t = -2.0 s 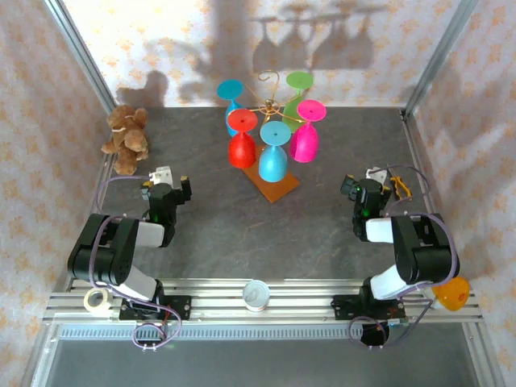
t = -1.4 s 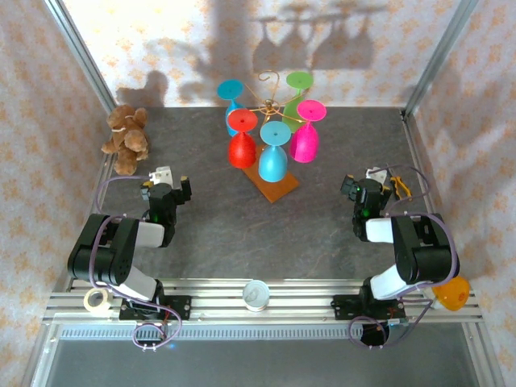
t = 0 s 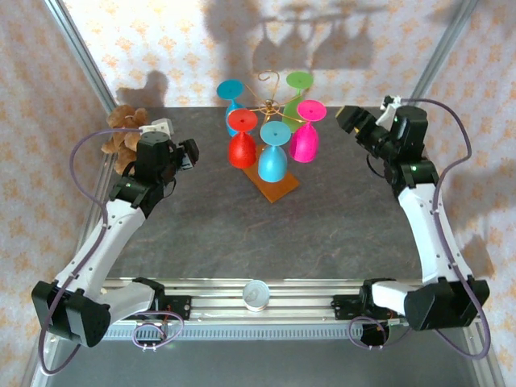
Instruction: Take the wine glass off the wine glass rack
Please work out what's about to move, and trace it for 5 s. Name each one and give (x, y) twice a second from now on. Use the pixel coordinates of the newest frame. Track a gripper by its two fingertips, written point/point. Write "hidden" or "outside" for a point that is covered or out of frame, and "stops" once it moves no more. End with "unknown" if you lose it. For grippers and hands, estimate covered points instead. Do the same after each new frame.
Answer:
pink wine glass: (306, 134) (306, 134) (306, 134) (307, 133) (311, 129) (309, 128) (307, 129) (303, 128) (301, 125) (309, 122) (317, 118)
robot's right gripper: (341, 113)/(356, 125) (321, 105)/(326, 116) (317, 109)/(319, 115) (316, 110)/(317, 113) (316, 111)/(316, 111) (315, 109)/(315, 109) (314, 113)/(314, 113) (308, 113)/(308, 113) (304, 107)/(304, 108) (305, 100)/(305, 101) (320, 95)/(320, 95)

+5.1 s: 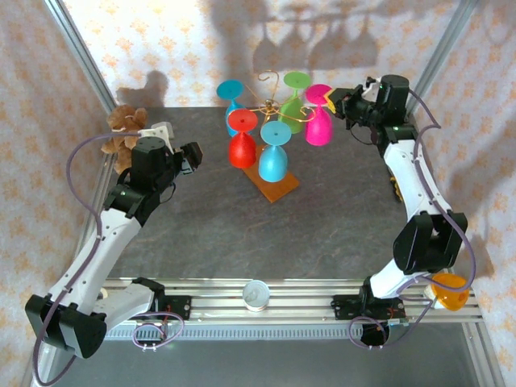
pink wine glass: (318, 118) (333, 136) (327, 177) (306, 201) (282, 213) (259, 213) (240, 206) (237, 204) (233, 202) (234, 202) (237, 202)
robot's left gripper: (177, 151)/(195, 146) (175, 162)/(193, 157) (173, 185)/(189, 180) (181, 200)/(196, 196) (187, 205)/(201, 200) (192, 217)/(206, 209) (199, 227)/(213, 217) (204, 225)/(214, 217) (208, 222)/(212, 218) (210, 221)/(212, 219) (212, 220)/(213, 220)
robot's right gripper: (325, 97)/(325, 97) (342, 113)/(342, 113) (326, 158)/(326, 158) (296, 190)/(297, 190) (268, 211)/(268, 211) (240, 226)/(240, 226) (221, 229)/(221, 229) (212, 224)/(212, 224) (211, 226)/(211, 226) (210, 228)/(211, 227) (211, 230)/(213, 227)

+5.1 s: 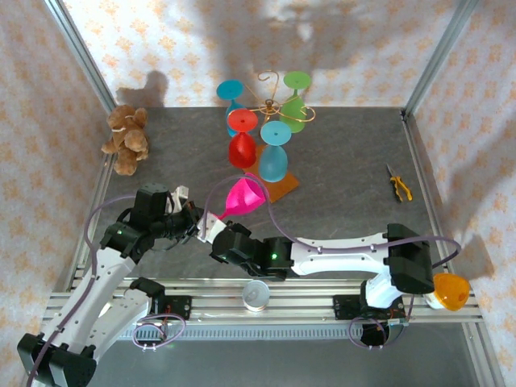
pink wine glass: (238, 202) (238, 200) (237, 198) (237, 198) (237, 198) (241, 199) (263, 207) (285, 214) (311, 200) (319, 193) (320, 192)
robot's left gripper: (213, 220)/(213, 219) (210, 217)/(210, 217) (213, 217)/(213, 217) (217, 209)/(217, 209) (216, 209)/(216, 209) (215, 211)/(216, 209) (210, 214)/(215, 208) (200, 208)/(210, 202) (202, 205)/(213, 200) stops
robot's right gripper: (211, 231)/(213, 227) (204, 230)/(213, 219) (224, 196)/(242, 182) (234, 193)/(252, 184) (233, 196)/(238, 193) (234, 196)/(234, 196) (241, 202)/(241, 202) (276, 213)/(276, 213) (311, 196)/(311, 196) (313, 182)/(313, 182) (312, 183)/(313, 183)

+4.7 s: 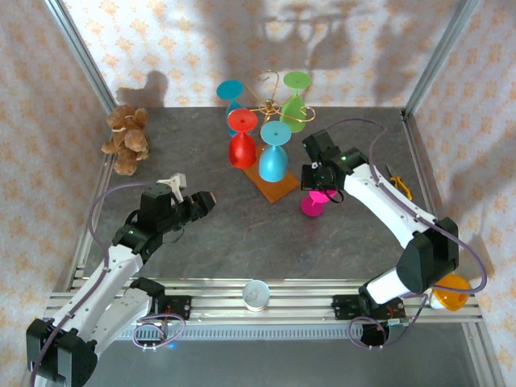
light blue wine glass: (273, 154) (273, 154) (273, 154) (273, 154) (273, 154) (273, 154) (273, 154) (272, 153) (270, 148) (269, 143) (270, 139)
robot's left gripper: (202, 203)/(213, 198) (202, 202)/(214, 197) (202, 202)/(214, 196) (205, 178)/(216, 173) (211, 161)/(222, 156) stops
robot's right gripper: (313, 182)/(313, 182) (310, 184)/(314, 184) (305, 176)/(316, 176) (317, 151)/(332, 158) (296, 132)/(303, 142) (284, 135)/(288, 142) (283, 135)/(286, 140) (283, 136)/(285, 139) (284, 136)/(284, 136) (282, 129)/(282, 129) (277, 127)/(277, 127)

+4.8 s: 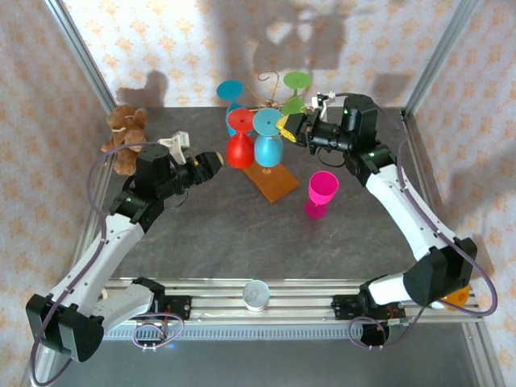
light blue wine glass: (268, 140) (271, 138) (279, 135) (290, 138) (297, 153) (284, 182) (262, 209) (249, 213) (245, 201) (243, 197) (242, 193)
robot's left gripper: (209, 163)/(221, 158) (209, 163)/(220, 158) (209, 163)/(220, 157) (207, 162)/(219, 157) (203, 168)/(215, 162) (194, 182)/(207, 175) (192, 200)/(204, 192) (202, 224)/(213, 215) (211, 228)/(221, 216) (217, 224)/(223, 214) (220, 218)/(223, 214)
robot's right gripper: (278, 125)/(278, 125) (279, 124)/(279, 124) (283, 120)/(284, 120) (299, 122)/(299, 122) (306, 139)/(306, 139) (287, 173)/(287, 173) (252, 214)/(252, 214) (235, 235)/(235, 235) (230, 228)/(230, 228) (224, 222)/(224, 222) (224, 222)/(224, 222)

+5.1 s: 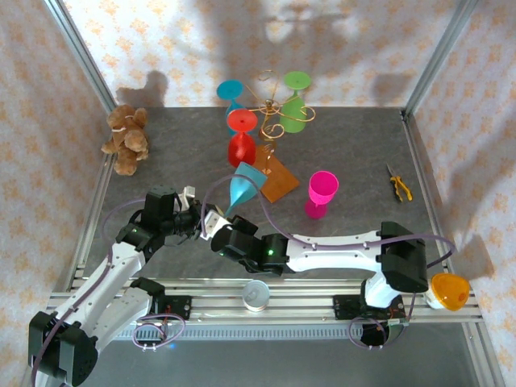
light blue wine glass: (242, 192) (243, 191) (243, 191) (243, 189) (241, 188) (241, 188) (246, 190) (255, 194) (277, 201) (285, 203) (292, 205)
robot's left gripper: (221, 217)/(223, 214) (224, 213)/(224, 213) (221, 214)/(221, 213) (222, 210)/(222, 210) (223, 205)/(223, 205) (223, 206)/(223, 206) (222, 206)/(223, 205) (219, 209)/(224, 201) (212, 212)/(219, 203) stops
robot's right gripper: (224, 222)/(224, 222) (224, 224)/(226, 221) (223, 217)/(229, 210) (232, 199)/(246, 189) (241, 182)/(257, 175) (228, 184)/(241, 178) (234, 183)/(234, 183) (238, 188)/(239, 188) (262, 198)/(262, 198) (279, 202)/(279, 202) (281, 200)/(281, 200)

